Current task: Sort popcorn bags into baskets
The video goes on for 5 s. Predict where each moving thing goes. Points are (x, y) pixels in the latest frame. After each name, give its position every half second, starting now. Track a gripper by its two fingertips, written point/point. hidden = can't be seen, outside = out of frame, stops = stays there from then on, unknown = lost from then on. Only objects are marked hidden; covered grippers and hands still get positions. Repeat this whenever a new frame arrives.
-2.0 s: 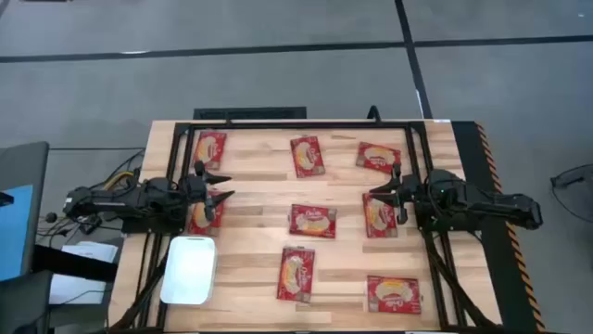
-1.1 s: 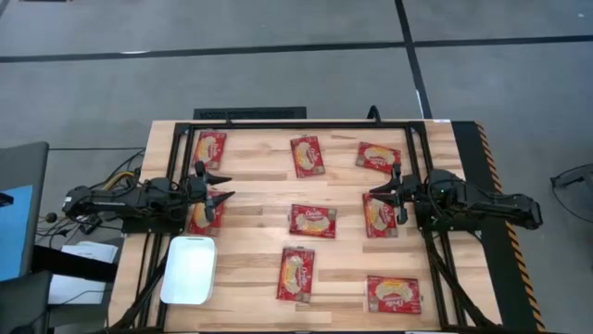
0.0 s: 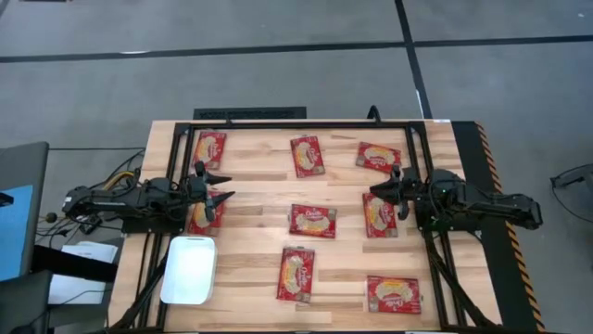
red popcorn bag: (209, 150) (209, 150) (209, 150) (209, 150) (209, 150) (209, 149) (232, 151) (262, 168) (283, 195) (293, 206) (295, 195)
robot's left gripper: (231, 178)/(234, 190) (229, 172)/(232, 183) (221, 163)/(228, 169) (215, 152)/(226, 157) (212, 153)/(223, 158) (209, 157)/(212, 159) (228, 157)/(229, 157) (262, 175)/(262, 175) (273, 198)/(272, 199) (277, 201)/(276, 202) (277, 190)/(276, 193)
robot's right gripper: (371, 191)/(370, 187) (375, 163)/(376, 161) (366, 169)/(367, 166) (359, 151)/(367, 142) (353, 153)/(363, 144) (351, 157)/(360, 147) (349, 161)/(355, 149) (318, 183)/(322, 169) (307, 190)/(308, 179) (293, 201)/(292, 193) (288, 197)/(288, 196)

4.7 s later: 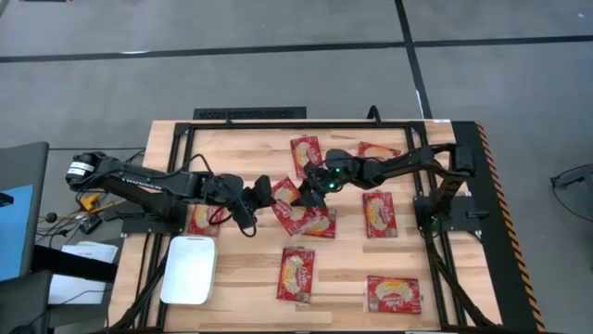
red popcorn bag: (296, 206) (294, 188) (292, 170) (291, 155) (289, 157) (275, 168) (247, 187) (226, 213) (204, 238) (187, 253) (180, 257)
robot's left gripper: (278, 201)/(277, 202) (266, 173)/(267, 181) (264, 166)/(274, 186) (274, 164)/(281, 177) (274, 168)/(275, 169) (259, 175)/(259, 175) (233, 200)/(233, 200) (203, 223)/(203, 223) (185, 252)/(185, 253) (163, 273)/(163, 274) (167, 273)/(167, 273)
robot's right gripper: (290, 204)/(289, 198) (292, 177)/(292, 177) (301, 159)/(301, 158) (296, 155)/(296, 154) (295, 158)/(295, 156) (289, 166)/(293, 155) (293, 155)/(299, 144) (295, 149)/(302, 138) stops

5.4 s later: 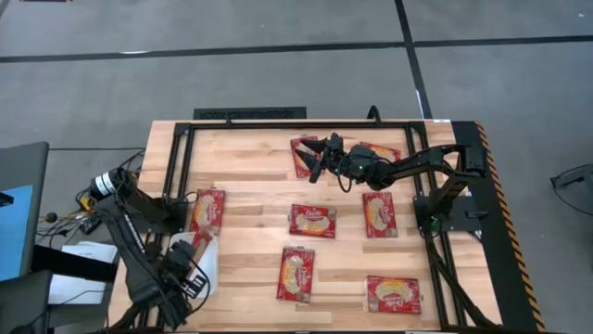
red popcorn bag: (194, 247) (177, 255) (178, 252) (176, 257) (177, 260) (176, 261) (178, 262) (191, 267) hidden hidden hidden
robot's left gripper: (180, 261)/(181, 261) (170, 266)/(171, 267) (167, 266)/(168, 267) (168, 274)/(169, 274) (165, 275)/(167, 276) (159, 279)/(162, 281) (155, 280)/(165, 285) (149, 272)/(163, 278) (212, 224)/(224, 233) (226, 191)/(236, 199) (233, 177)/(241, 186)
robot's right gripper: (295, 150)/(301, 141) (296, 147)/(302, 138) (296, 148)/(302, 139) (296, 148)/(302, 139) (295, 151)/(301, 141) (295, 151)/(301, 141) (295, 151)/(301, 141) (294, 152)/(300, 143) (293, 159)/(297, 149) (295, 172)/(300, 161) (298, 169)/(303, 158)

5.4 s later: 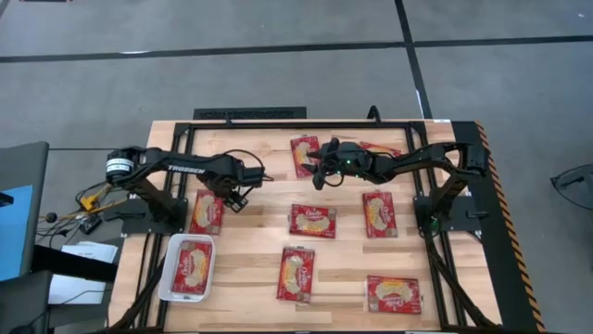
red popcorn bag: (208, 212) (230, 193) (252, 175) (272, 159) (284, 151) (295, 143) (298, 157) (299, 175) (300, 193) (283, 203) (262, 210)
robot's left gripper: (220, 191)/(228, 199) (223, 201)/(225, 204) (254, 180)/(254, 180) (278, 149)/(279, 150) (293, 134)/(293, 135) (297, 134)/(297, 134) (297, 141)/(298, 141) (276, 152)/(280, 163) (297, 173)/(298, 189) (289, 187)/(289, 187) (272, 181)/(272, 181)
robot's right gripper: (301, 165)/(307, 154) (300, 166)/(306, 155) (295, 185)/(300, 175) (292, 185)/(298, 174) (294, 176)/(302, 164) (295, 156)/(306, 146) (304, 152)/(305, 151) (311, 179)/(311, 178) (310, 198)/(310, 197) (311, 194)/(311, 193) (306, 172)/(309, 164)

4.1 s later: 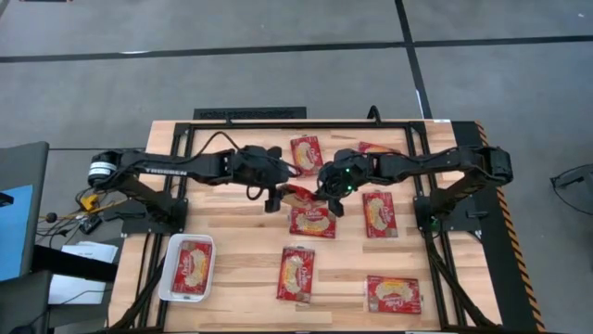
red popcorn bag: (300, 197) (279, 204) (258, 212) (237, 219) (244, 220) (249, 225) (250, 234) (251, 236) (250, 235) (237, 230) (200, 250)
robot's left gripper: (299, 175)/(299, 188) (289, 187)/(289, 187) (263, 185)/(263, 185) (228, 224)/(228, 224) (227, 223)/(227, 223) (232, 236)/(232, 236) (236, 228)/(240, 239) (252, 231)/(255, 244) (250, 230)/(252, 237) (232, 233)/(232, 233) (197, 253)/(197, 253)
robot's right gripper: (312, 199)/(312, 198) (311, 192)/(311, 191) (306, 167)/(310, 158) (303, 163)/(307, 152) (280, 202)/(277, 189) (263, 219)/(260, 212) (263, 229)/(263, 229) (264, 230)/(263, 230) (264, 231)/(264, 230) (265, 224)/(263, 216) (271, 189)/(271, 178)

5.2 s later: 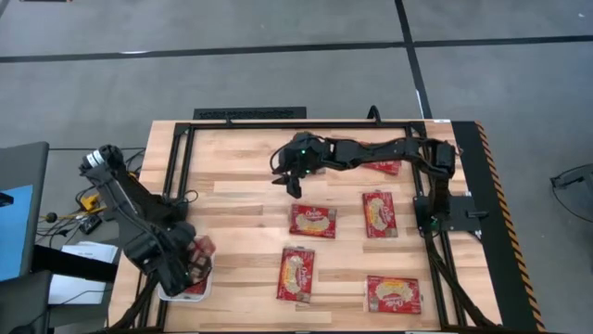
red popcorn bag: (196, 256) (180, 262) (178, 263) stops
red popcorn bag: (308, 156) (308, 156) (308, 156) (308, 156) (308, 156) (308, 156) (308, 156) (306, 155) (299, 163) (288, 186) (289, 189)
robot's left gripper: (188, 261)/(188, 261) (170, 258)/(170, 258) (174, 253)/(175, 253) (164, 262)/(166, 262) (170, 261)/(172, 261) (228, 207)/(229, 208) (258, 198)/(258, 199) (261, 174)/(265, 181) (264, 161)/(269, 170) (272, 162)/(276, 171) (278, 175)/(279, 185)
robot's right gripper: (273, 183)/(273, 174) (271, 181)/(272, 172) (274, 177)/(274, 169) (274, 177)/(274, 168) (276, 177)/(277, 168) (309, 167)/(312, 159) (316, 165)/(322, 161) (314, 168)/(321, 166) (316, 174)/(317, 174) (306, 180)/(306, 180) (306, 180)/(306, 180)

